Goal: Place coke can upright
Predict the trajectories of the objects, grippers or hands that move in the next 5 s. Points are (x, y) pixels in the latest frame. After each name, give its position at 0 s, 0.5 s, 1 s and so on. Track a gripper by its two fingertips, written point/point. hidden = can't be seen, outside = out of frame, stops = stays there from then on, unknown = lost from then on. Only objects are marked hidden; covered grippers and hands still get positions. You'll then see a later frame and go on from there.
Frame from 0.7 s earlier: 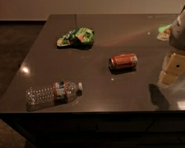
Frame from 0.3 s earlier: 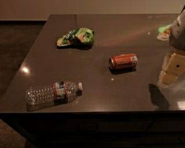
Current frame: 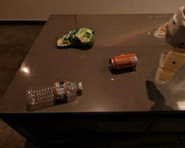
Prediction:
red coke can: (123, 62) (123, 62) (123, 62) (123, 62) (123, 62) (123, 62) (123, 61) (123, 60) (123, 57) (121, 54) (119, 51)
robot gripper: (159, 82)/(155, 35) (148, 74)/(141, 34) (138, 73)/(129, 38) (130, 76)/(119, 44) (127, 77)/(112, 47) (124, 77)/(110, 50) (121, 74)/(110, 52) (118, 69)/(110, 53) (115, 63)/(110, 50) (113, 58)/(110, 45) (111, 53)/(111, 40)

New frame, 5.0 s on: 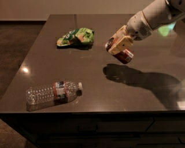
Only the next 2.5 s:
red coke can: (119, 51) (118, 51) (116, 50) (114, 51) (111, 52) (109, 53)
robot gripper: (111, 53)/(111, 40) (110, 51)/(112, 39) (108, 49)/(113, 38) (107, 49)/(112, 38) (105, 50)/(111, 39) (104, 50)/(109, 40)

